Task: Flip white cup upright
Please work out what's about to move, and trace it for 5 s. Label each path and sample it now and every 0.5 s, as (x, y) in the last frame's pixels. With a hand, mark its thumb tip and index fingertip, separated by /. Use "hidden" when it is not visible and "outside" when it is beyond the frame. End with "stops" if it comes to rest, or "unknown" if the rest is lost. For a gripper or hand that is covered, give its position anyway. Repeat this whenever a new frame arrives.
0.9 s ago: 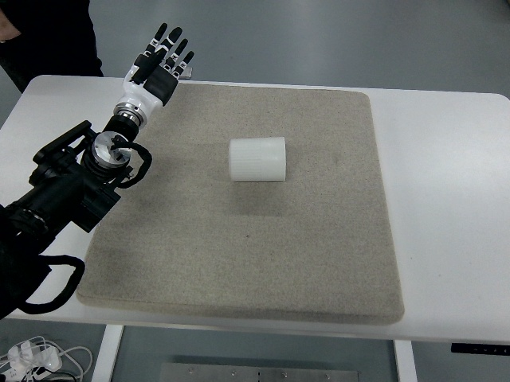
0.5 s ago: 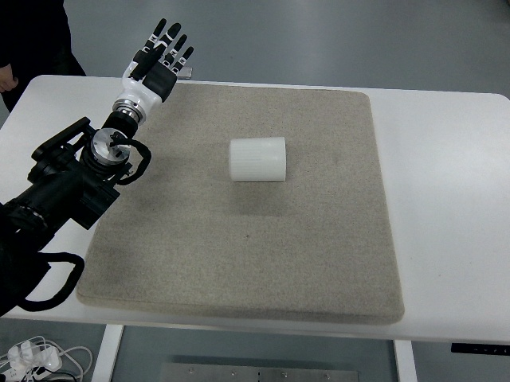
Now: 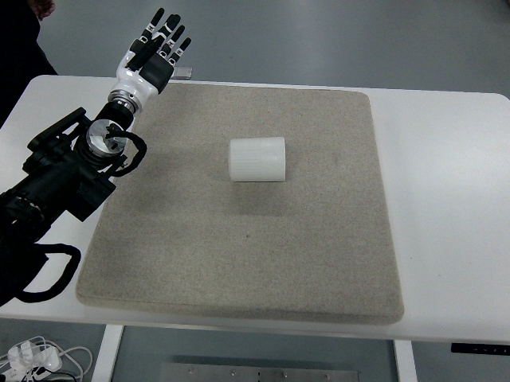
white cup: (257, 159) (257, 159) (257, 159) (257, 159) (257, 159) (257, 159) (256, 159) (254, 160) (260, 150) (264, 112) (260, 63)
black and white robot hand: (176, 17)/(163, 10) (241, 30)/(220, 0) (253, 86)/(264, 23) (241, 150)/(274, 95) (246, 173)/(284, 125) (253, 179)/(290, 134) (255, 181)/(291, 139) (257, 182)/(291, 144) (265, 173)/(298, 135) (268, 132)/(295, 86) (262, 77)/(279, 21)

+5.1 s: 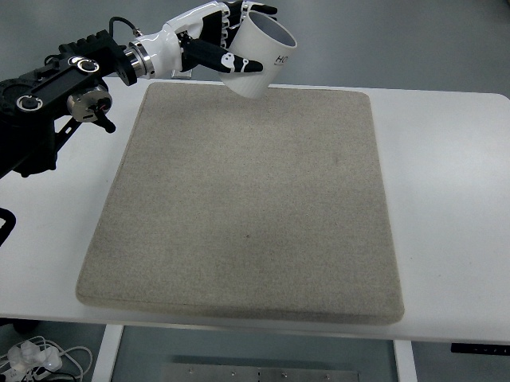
white cup: (259, 54) (254, 65) (250, 75) (248, 90) (254, 121) (255, 137) (252, 142) (244, 145) stops
black and white robot hand: (261, 68)/(277, 10) (258, 78)/(267, 20) (255, 89)/(257, 30) (254, 103)/(250, 45) (262, 135)/(258, 81) (263, 151)/(259, 99) (260, 152)/(251, 94) (254, 127)/(240, 66) (224, 91)/(200, 39) (196, 60)/(167, 27) (184, 43)/(161, 29)

